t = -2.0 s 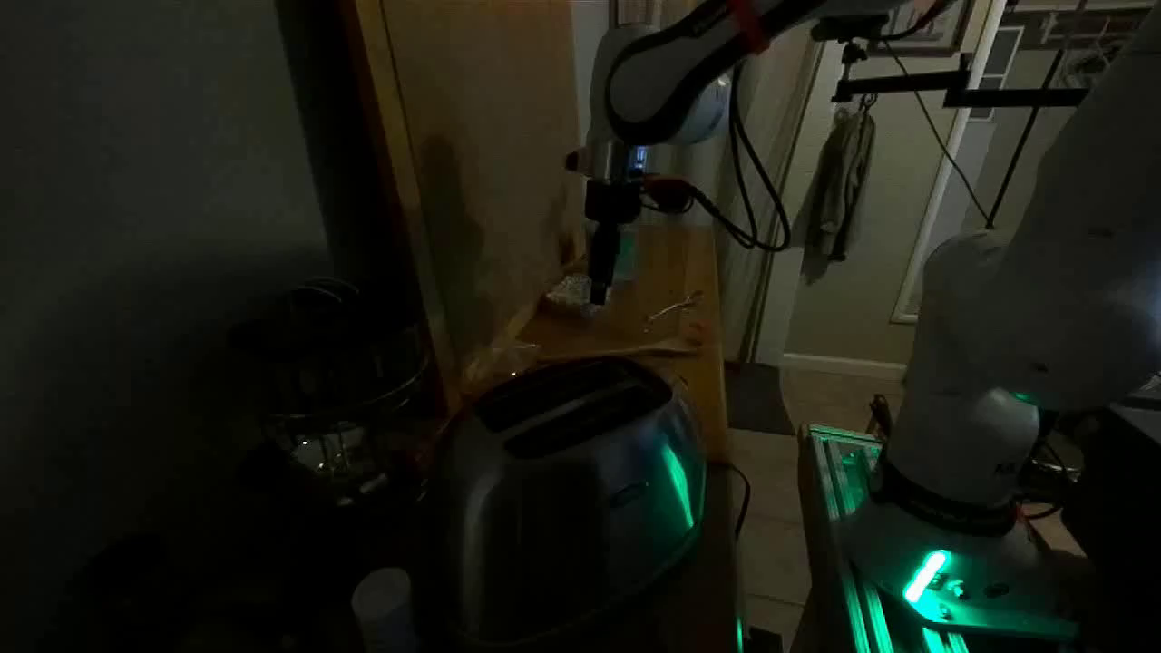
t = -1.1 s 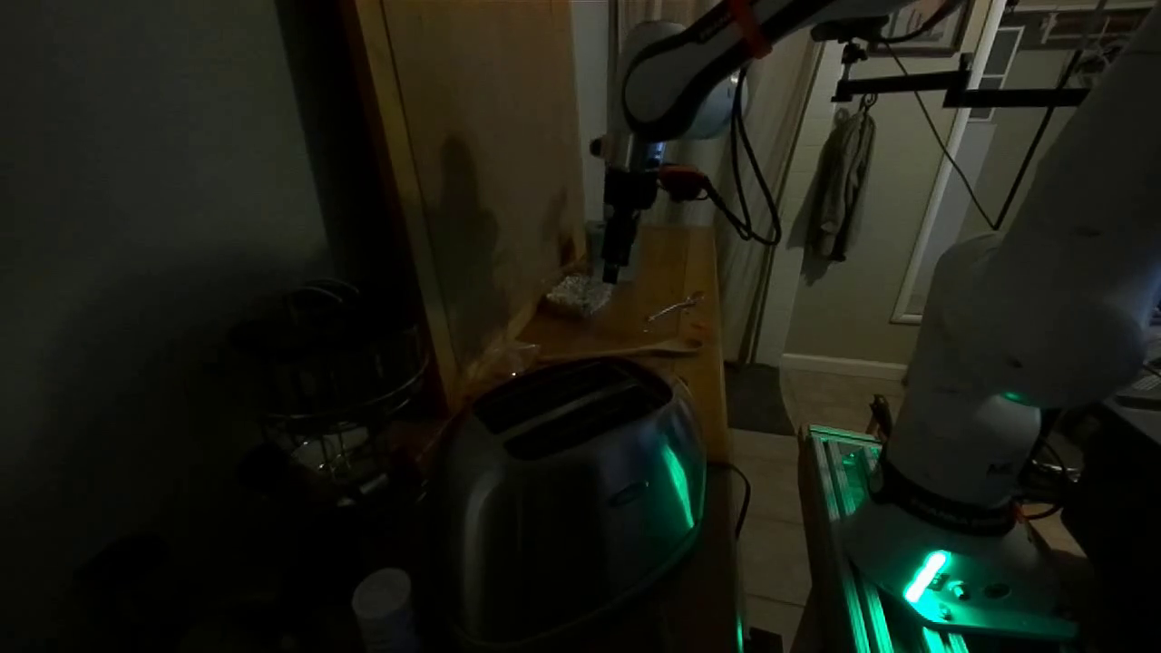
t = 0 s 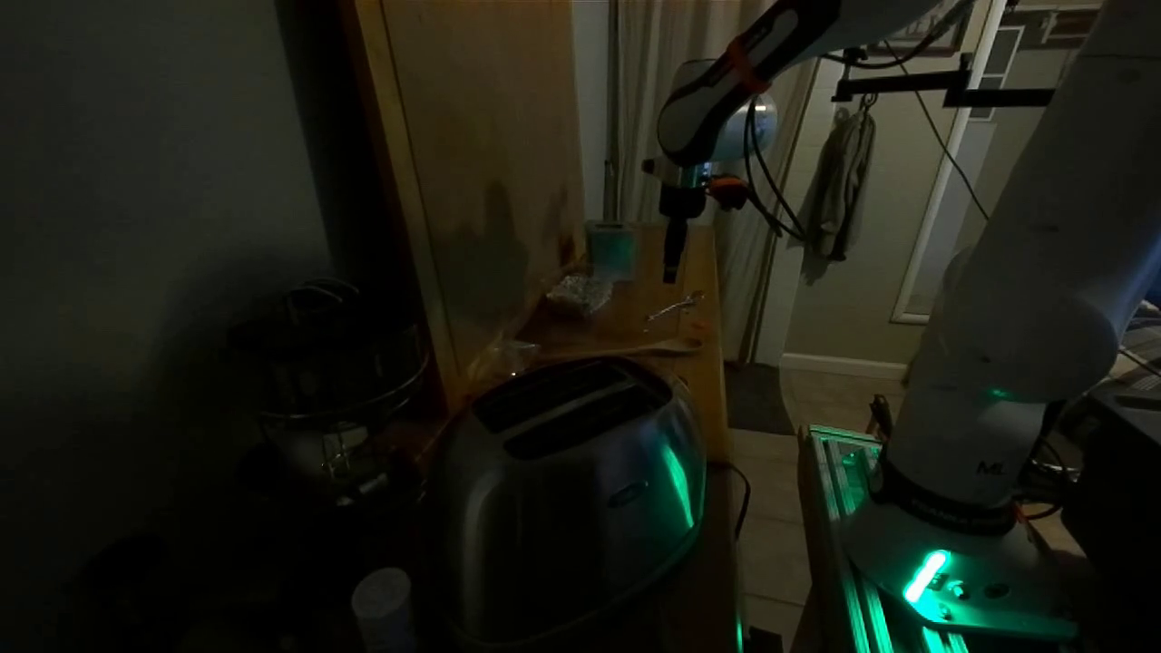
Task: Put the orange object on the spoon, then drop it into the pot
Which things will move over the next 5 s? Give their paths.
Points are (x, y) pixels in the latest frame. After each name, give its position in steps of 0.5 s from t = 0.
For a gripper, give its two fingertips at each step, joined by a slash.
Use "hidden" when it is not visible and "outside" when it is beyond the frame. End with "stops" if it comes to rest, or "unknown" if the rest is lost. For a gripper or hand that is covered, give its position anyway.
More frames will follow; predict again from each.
gripper: (673, 263)/(669, 281) (673, 263)/(669, 281) (680, 272)/(676, 290) (690, 286)/(686, 304) (697, 306)/(693, 320) (697, 318)/(696, 324) stops

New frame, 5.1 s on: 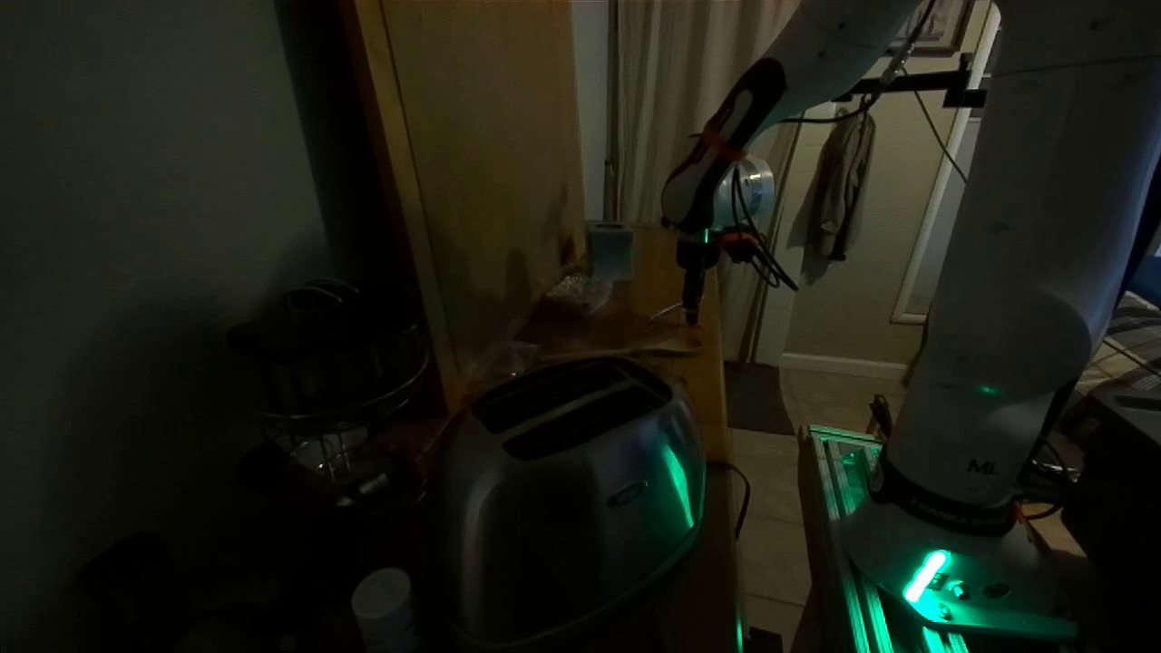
small orange object: (691, 325) (687, 323) (684, 319) (685, 320) (676, 323) stops
gripper: (692, 319)/(692, 320) (687, 319)/(687, 320) (686, 317)/(686, 317) (687, 318)/(687, 319) (677, 317)/(677, 323) (670, 319)/(669, 326) (663, 323)/(663, 328) (665, 327)/(664, 332) (664, 329)/(664, 330) (664, 325)/(664, 326) (672, 329)/(672, 330)

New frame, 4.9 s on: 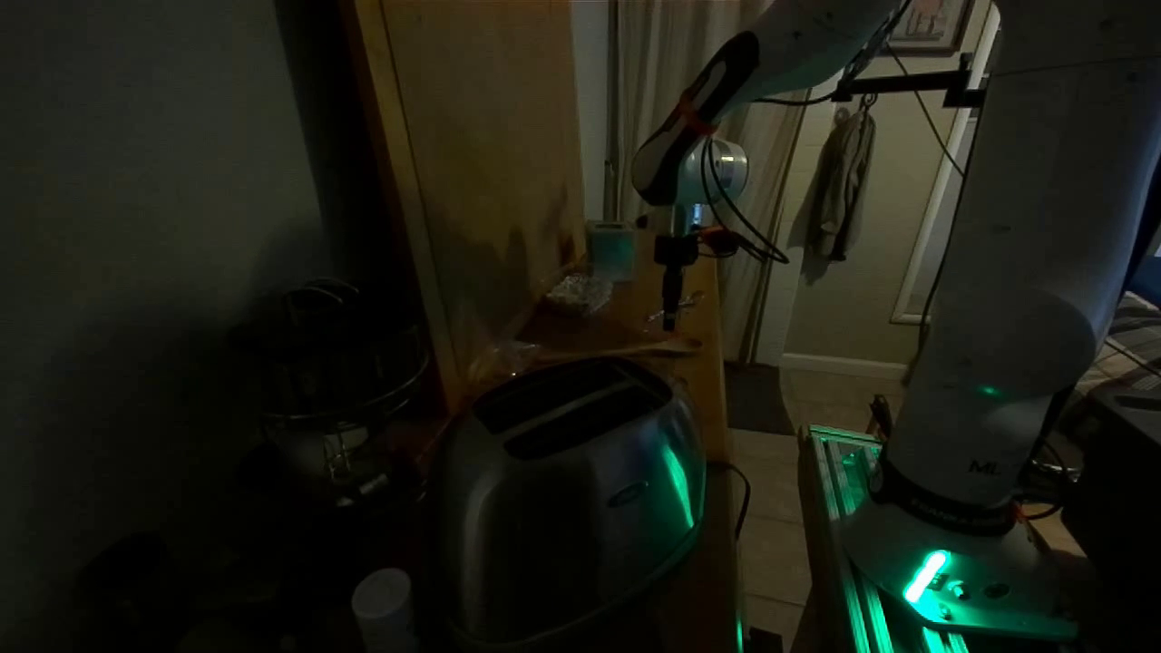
gripper: (670, 328)/(670, 328) (676, 330)/(676, 330) (679, 336)/(679, 337) (676, 334)/(679, 338) (654, 319)/(663, 326) (638, 322)/(653, 329) (628, 331)/(646, 339) (608, 327)/(628, 340) (599, 331)/(619, 345) (587, 337)/(602, 354) (585, 349)/(592, 358)

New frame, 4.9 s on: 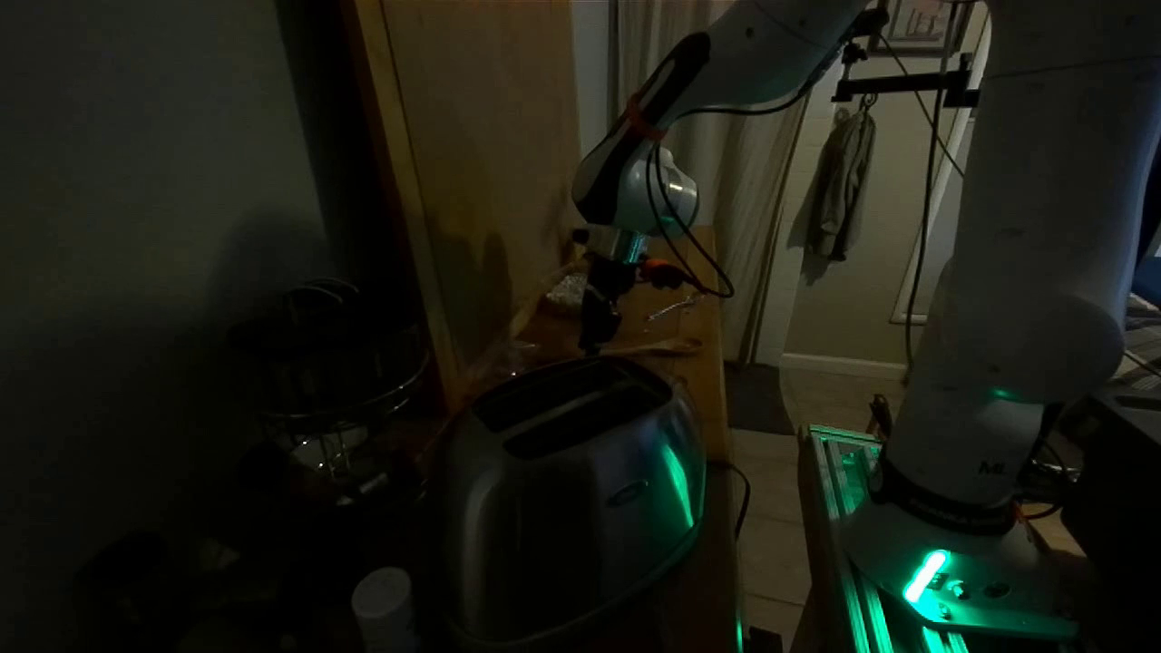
small orange object: (677, 343) (676, 342) (675, 341) (675, 341) (675, 341) (675, 341) (675, 341) (671, 337) (664, 336) (660, 328) (662, 323)
gripper: (585, 348)/(592, 358) (587, 350)/(593, 358) (589, 352)/(592, 355) (589, 350)/(594, 357) (591, 340)/(602, 356) (597, 344)/(603, 354) (599, 347)/(603, 353) (600, 348)/(602, 351) (601, 348)/(603, 351) (601, 343)/(604, 345) (603, 336)/(607, 338)

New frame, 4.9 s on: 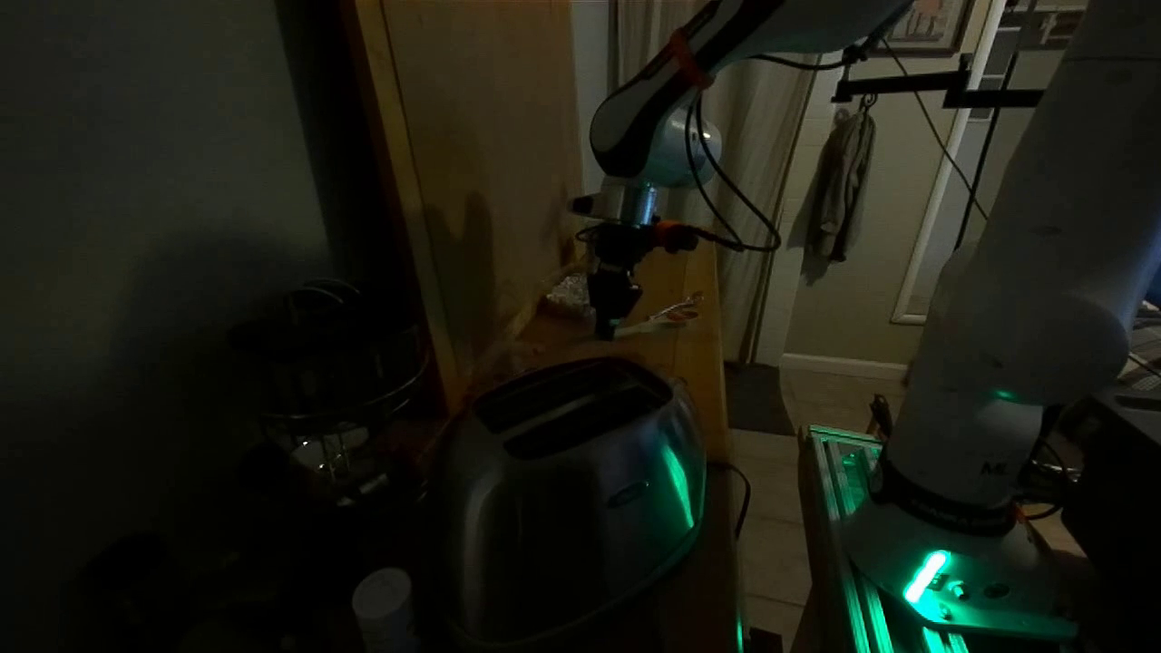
wooden spoon: (615, 334) (607, 330) (591, 330) (586, 336) (580, 342) (571, 346) (561, 346) (560, 343) (562, 340) stops
small orange object: (662, 323) (657, 322) (637, 328) (634, 335) (631, 343) (624, 351) hidden hidden hidden hidden hidden
gripper: (603, 336)/(607, 339) (601, 333)/(606, 335) (592, 334)/(597, 335) (592, 335)/(597, 336) (587, 344)/(592, 345) (572, 349)/(577, 350) (561, 350)/(567, 351) (559, 352)/(565, 352) (561, 348)/(568, 349) stops

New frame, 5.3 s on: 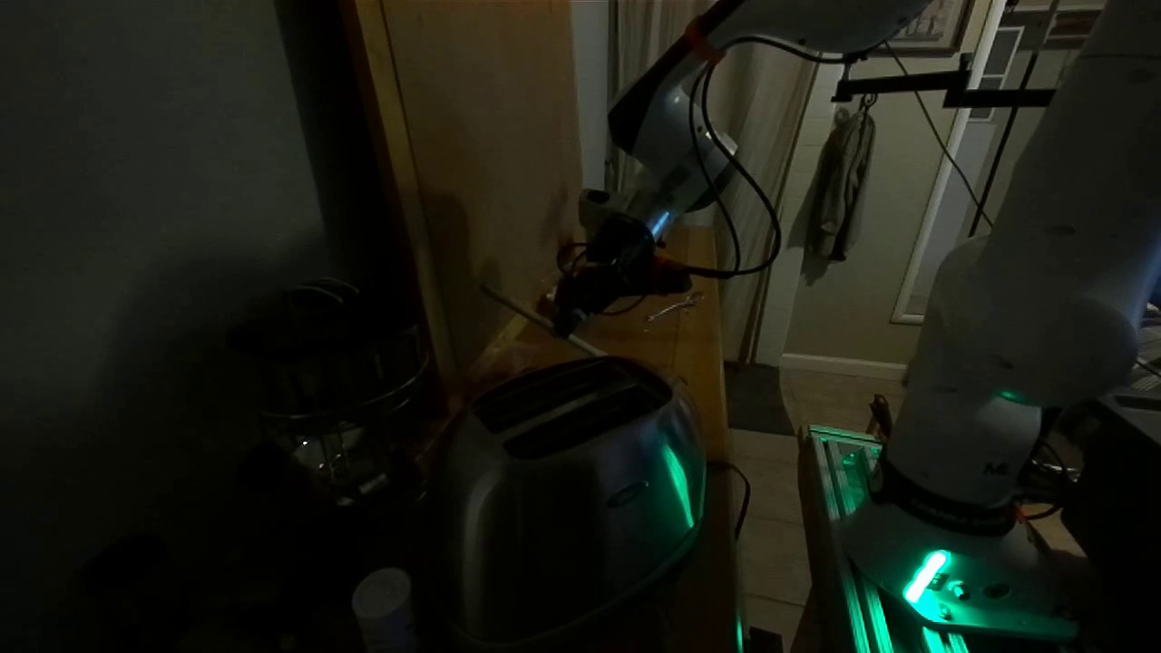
wooden spoon: (562, 332) (568, 326) (569, 322) (568, 319) (568, 314) (572, 312) (595, 319) (617, 326) (635, 334) stops
gripper: (558, 336)/(563, 337) (560, 330)/(567, 330) (563, 328)/(569, 328) (561, 324)/(568, 324) (555, 311)/(562, 311) (563, 312)/(568, 314) (582, 306)/(584, 309) (607, 322)/(608, 324) (618, 338)/(619, 341) stops

